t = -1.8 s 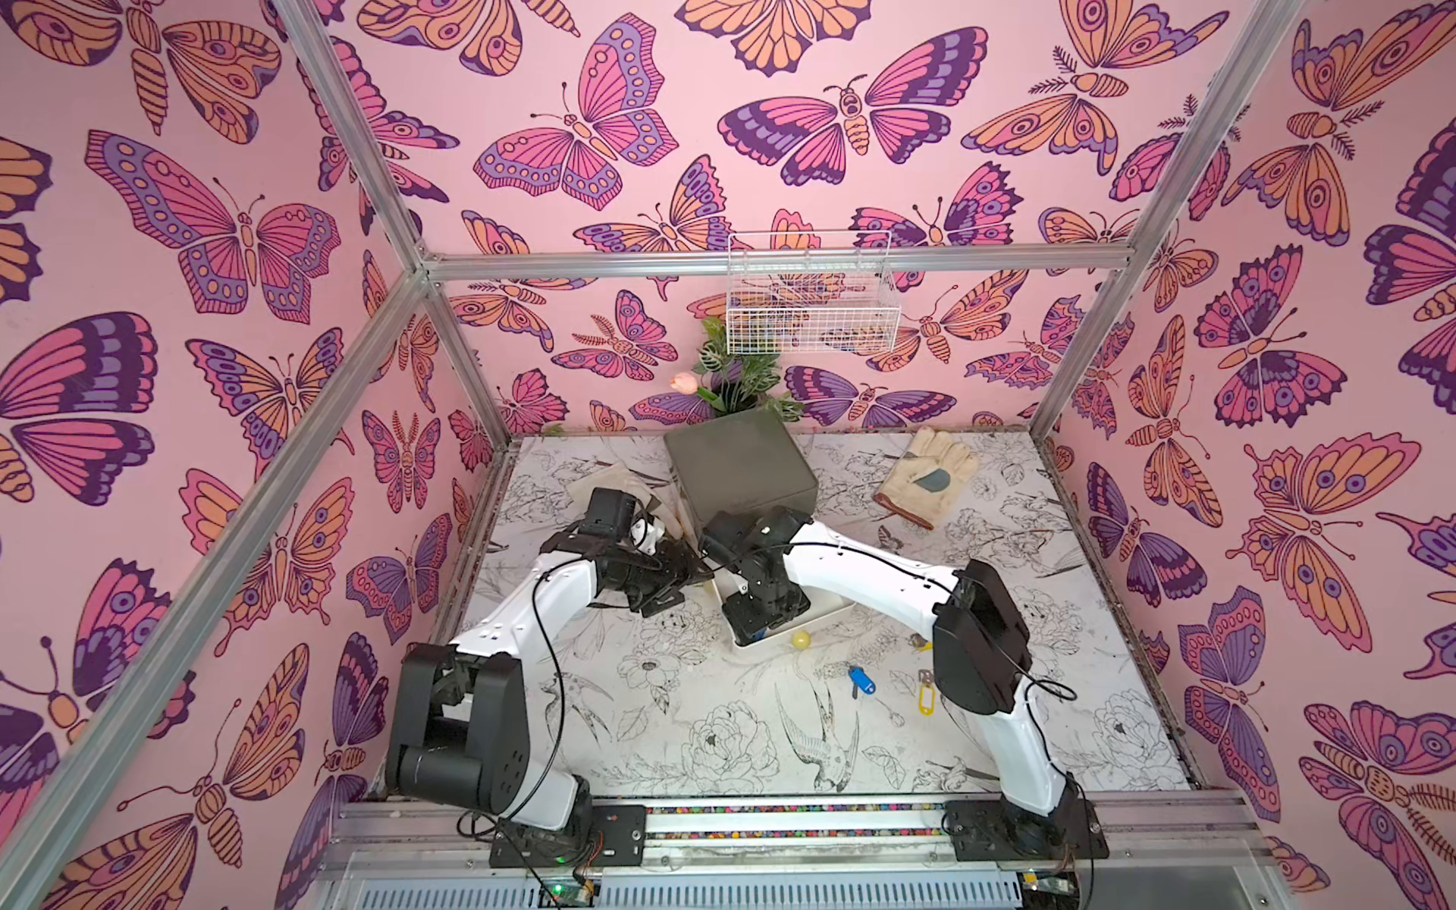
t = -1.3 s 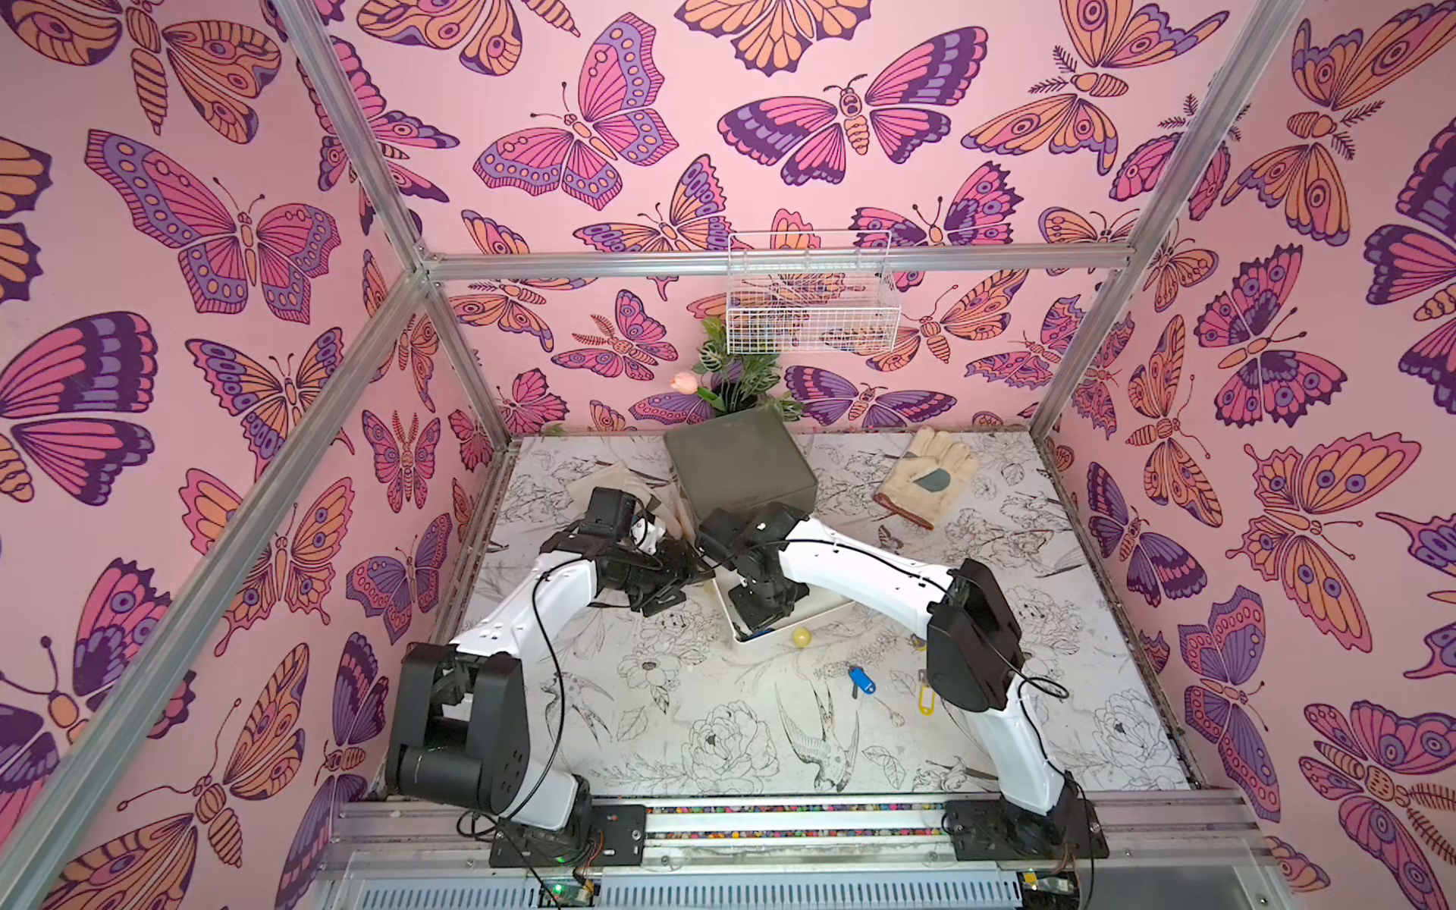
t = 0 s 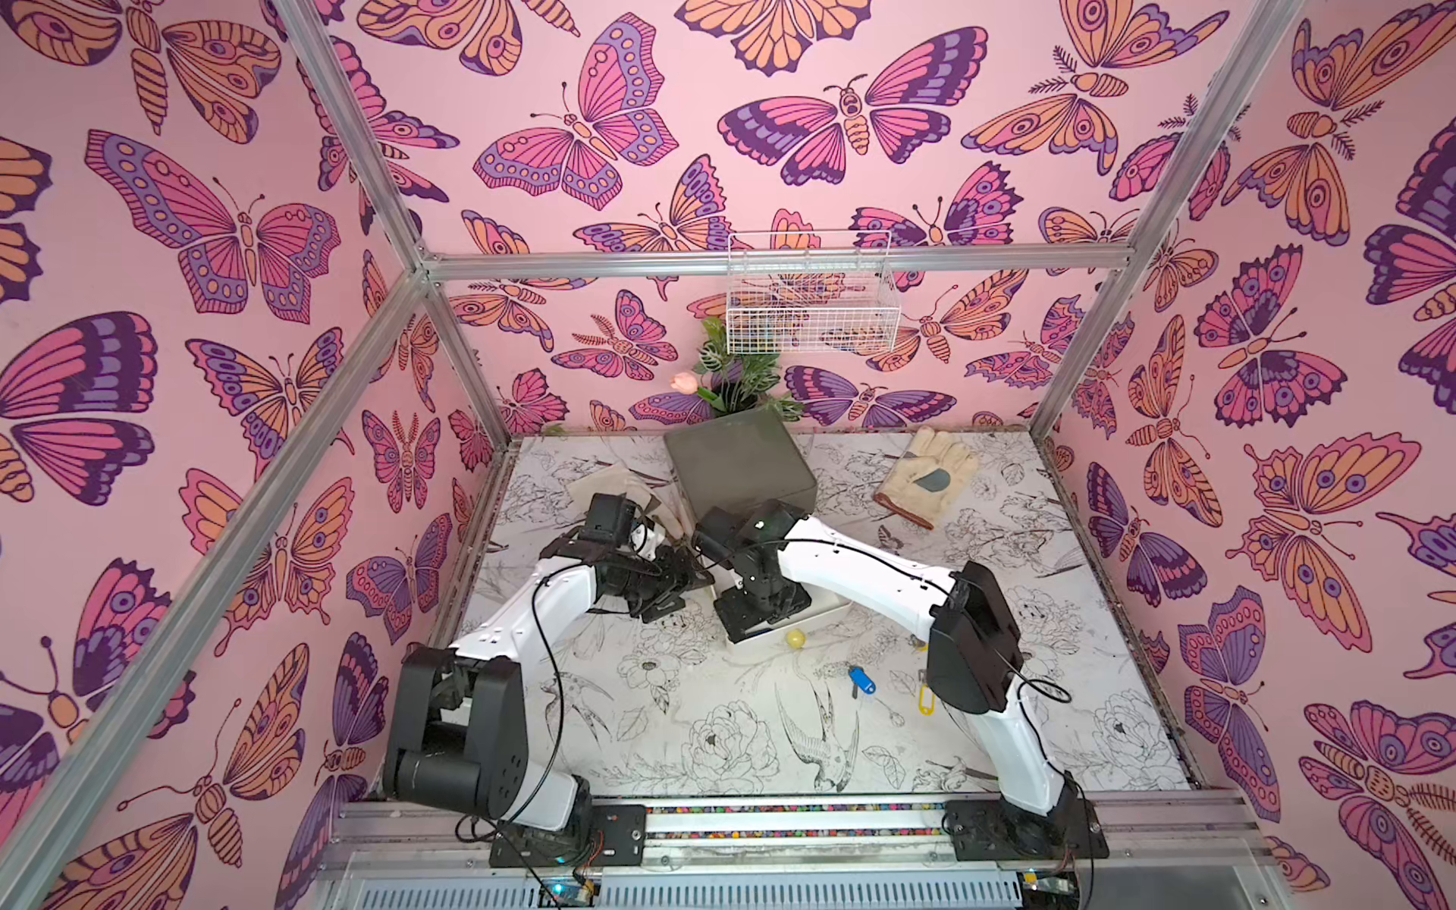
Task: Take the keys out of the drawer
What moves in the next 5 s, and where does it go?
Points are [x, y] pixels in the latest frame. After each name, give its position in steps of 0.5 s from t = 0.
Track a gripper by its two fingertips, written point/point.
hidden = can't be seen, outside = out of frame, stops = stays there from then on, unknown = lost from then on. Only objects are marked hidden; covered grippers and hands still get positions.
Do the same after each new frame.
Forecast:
white drawer with yellow knob: [776, 585] [776, 594] [778, 601] [776, 585] [776, 585] [776, 585] [776, 585] [776, 585] [776, 585] [767, 561] [750, 519]
left gripper: [710, 582]/[698, 566] [712, 585]/[701, 569] [712, 589]/[701, 571] [712, 585]/[701, 569] [714, 585]/[703, 569] [710, 580]/[701, 568] [713, 590]/[704, 578] [713, 569]/[704, 558] [717, 494]/[707, 482] stops
right gripper: [744, 619]/[758, 614] [749, 630]/[758, 626] [758, 635]/[767, 630] [762, 614]/[771, 610] [758, 582]/[767, 578] [839, 582]/[848, 578] [851, 649]/[858, 644] [850, 674]/[864, 668] [824, 664]/[833, 657] [794, 617]/[803, 611] [777, 578]/[786, 571]

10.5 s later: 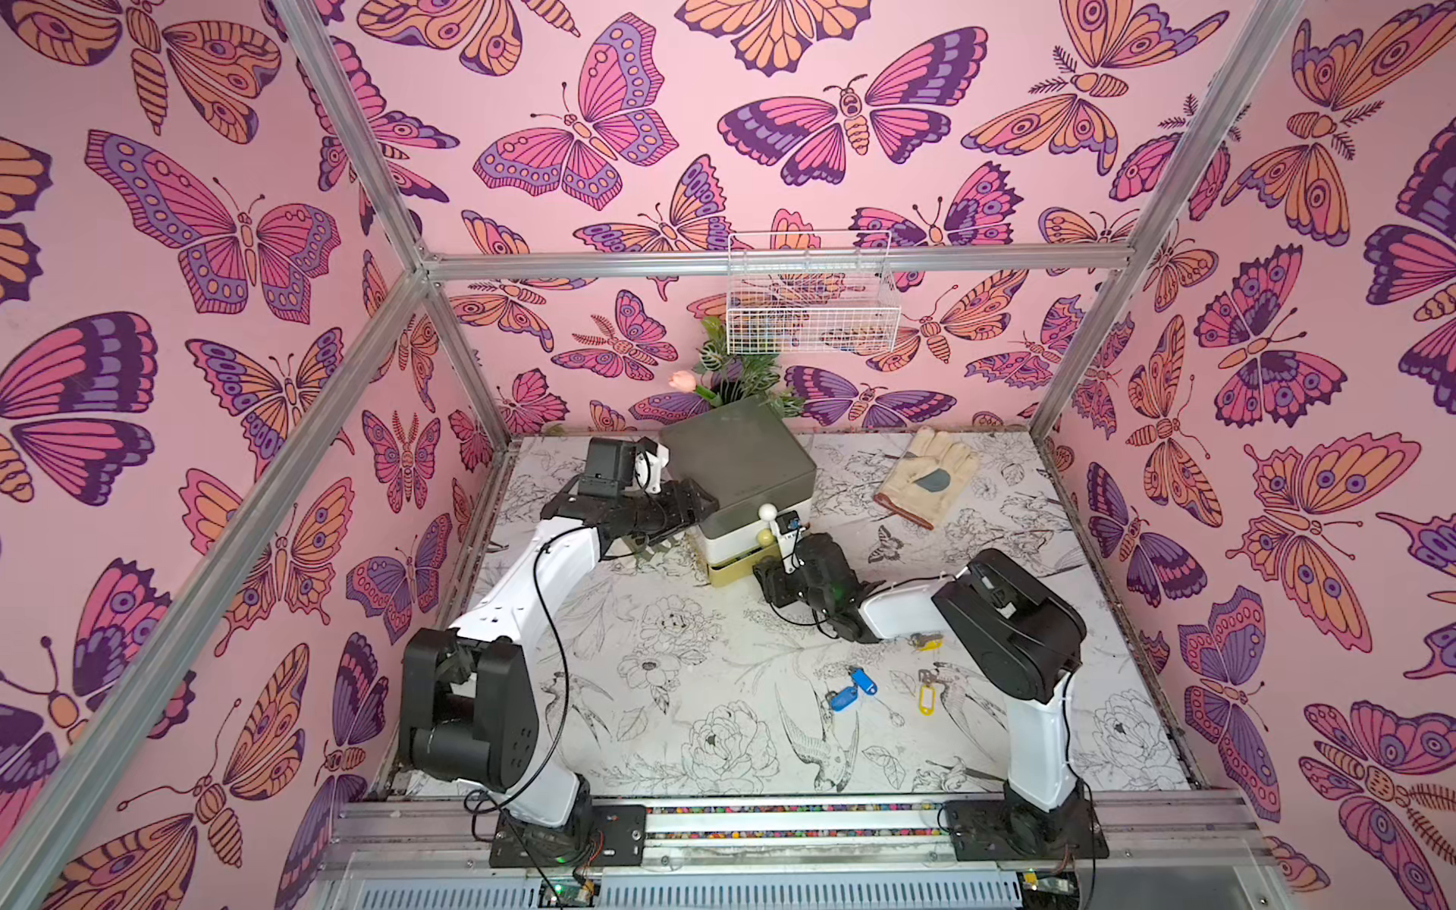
yellow drawer with grey knob: [744, 535] [744, 535] [752, 548] [767, 570] [779, 587] stops
right gripper: [755, 571]/[778, 562] [762, 571]/[778, 564] [774, 584]/[788, 577] [790, 606]/[804, 599] [804, 623]/[821, 615] [797, 591]/[810, 582] [775, 609]/[785, 594] [782, 612]/[798, 602] stops

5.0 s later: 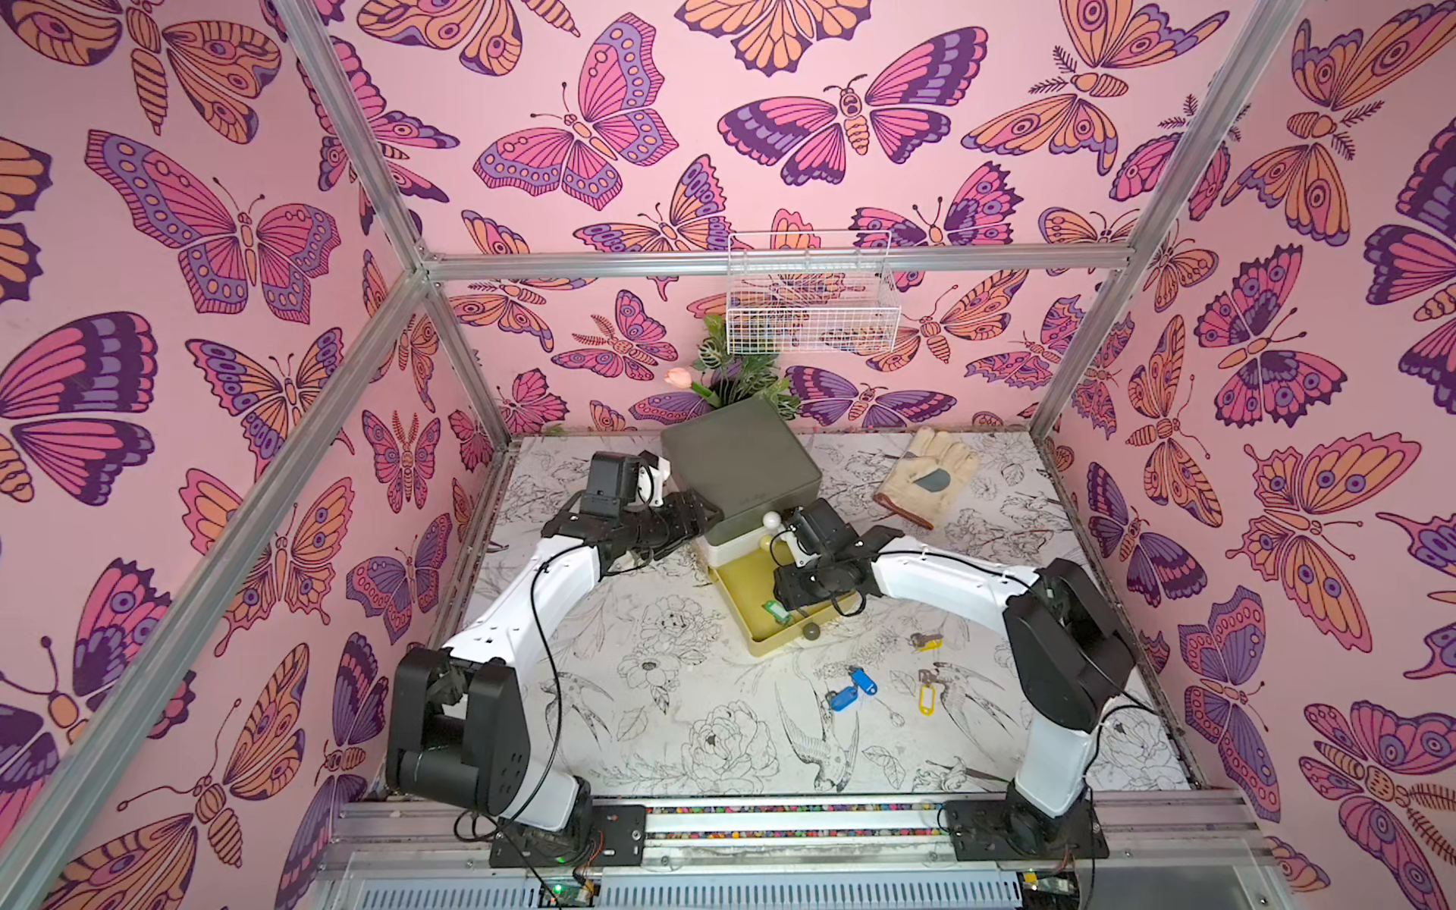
right gripper: [783, 605]/[798, 598] [783, 608]/[798, 602] [783, 606]/[798, 599] [783, 600]/[798, 593] [782, 599]/[796, 593] [779, 602]/[790, 597] [781, 600]/[789, 596] [793, 580]/[800, 575] [858, 591]/[865, 586] [871, 591]/[878, 587] [803, 546]/[812, 530]

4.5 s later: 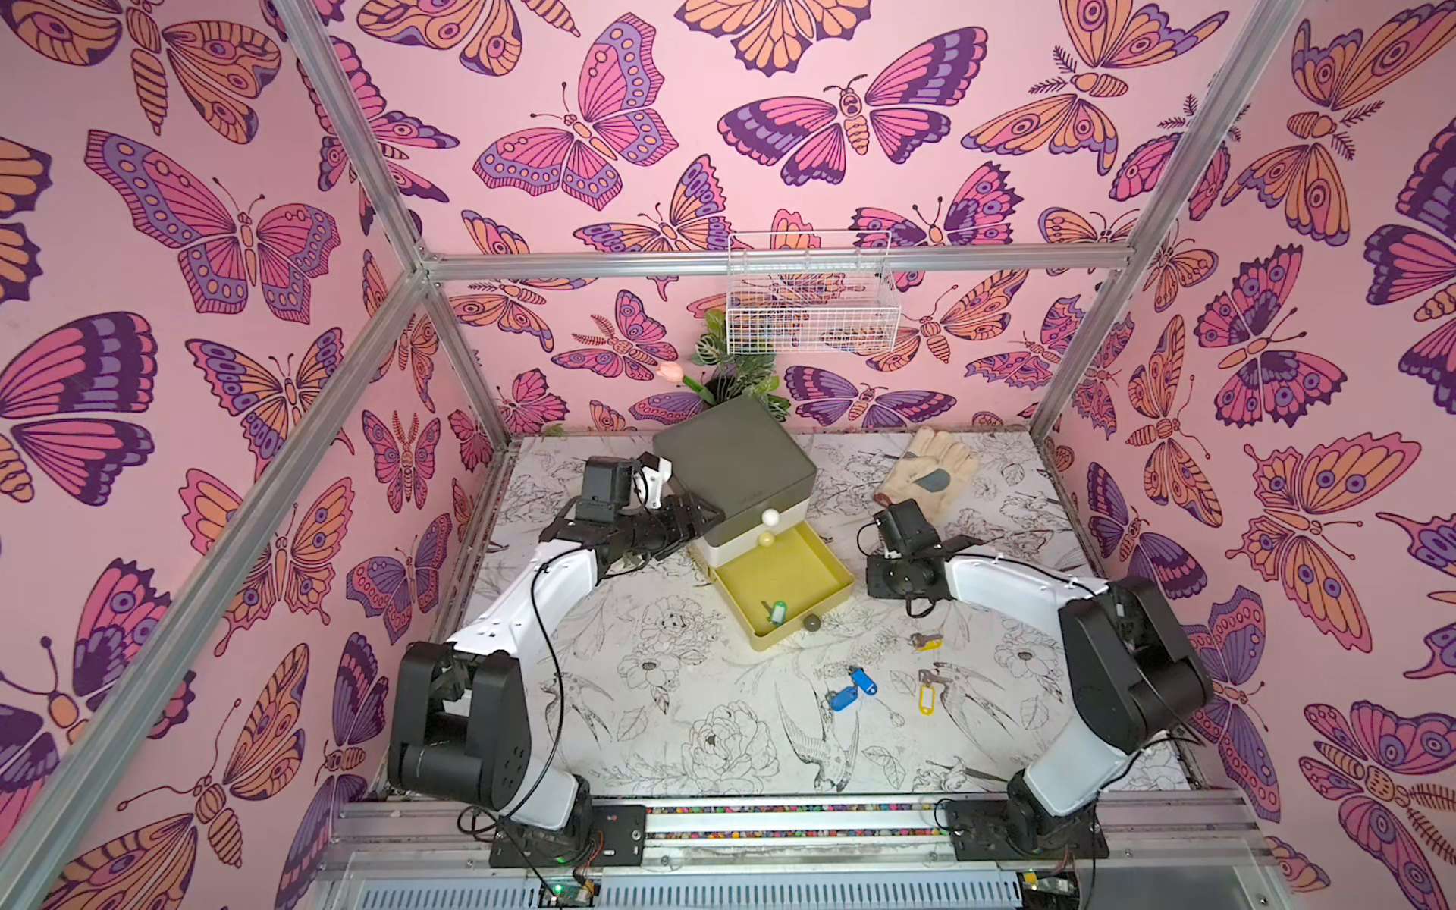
small grey drawer cabinet: [733, 482] [733, 482] [733, 482] [735, 482] [735, 482] [735, 482] [734, 483] [731, 484] [730, 496] [729, 518] [732, 515]
white drawer with yellow knob: [739, 505] [739, 505] [739, 505] [742, 505] [742, 505] [742, 505] [741, 506] [738, 508] [736, 522] [733, 545] [735, 542]
yellow drawer with grey knob: [780, 585] [780, 585] [780, 585] [780, 587] [780, 587] [780, 587] [780, 587] [780, 589] [776, 604] [766, 635] [763, 637]
key with green tag: [776, 612] [776, 612] hidden hidden hidden hidden hidden [887, 598] stops
left gripper: [726, 516]/[714, 505] [726, 516]/[714, 505] [726, 516]/[714, 505] [728, 516]/[717, 505] [728, 516]/[717, 505] [728, 516]/[717, 505] [727, 517]/[715, 506] [721, 522]/[710, 510] [708, 538]/[697, 526] [694, 554]/[682, 540] [700, 530]/[688, 517]
right gripper: [871, 591]/[878, 587] [803, 546]/[812, 530] [760, 621]/[773, 605] [760, 626]/[773, 614] [779, 614]/[791, 605] [799, 602]/[808, 595] [830, 591]/[837, 586] [851, 580]/[860, 569] [876, 559]/[885, 542] [889, 581]/[898, 564] [833, 692]/[842, 680]

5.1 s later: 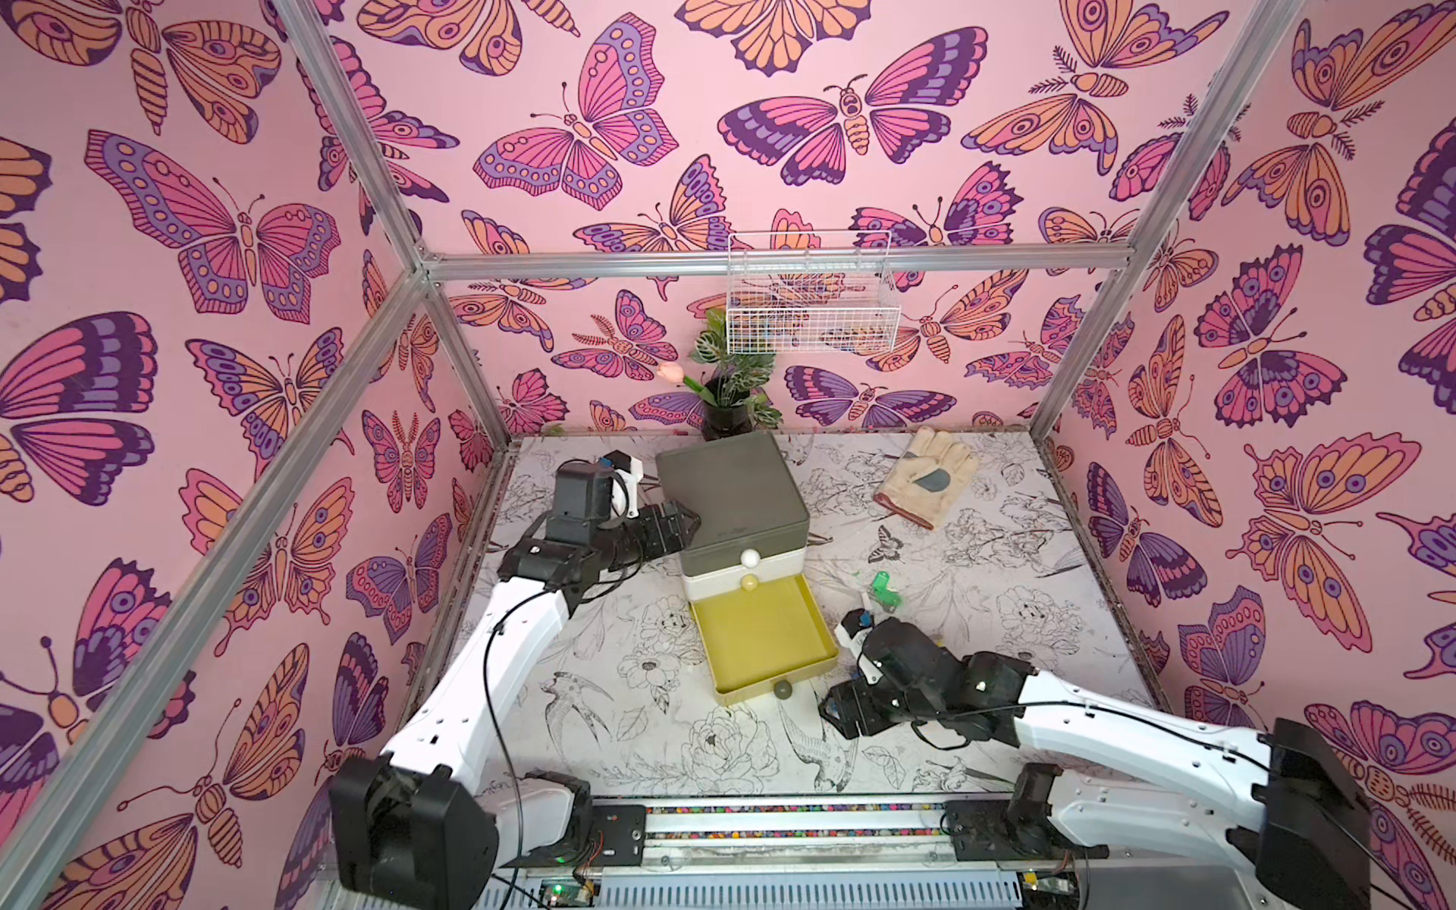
yellow drawer with grey knob: [762, 637] [759, 627] [745, 581] [741, 565] stops
left gripper: [701, 526]/[689, 512] [714, 530]/[703, 516] [715, 530]/[703, 516] [716, 529]/[705, 515] [712, 532]/[701, 519] [657, 573]/[641, 561] [623, 599]/[609, 590] [623, 573]/[610, 566] stops
right gripper: [821, 714]/[830, 703] [769, 684]/[778, 675] [757, 630]/[766, 621] [752, 608]/[762, 599] [749, 587]/[760, 580] [874, 563]/[886, 550] [951, 568]/[960, 553] stops

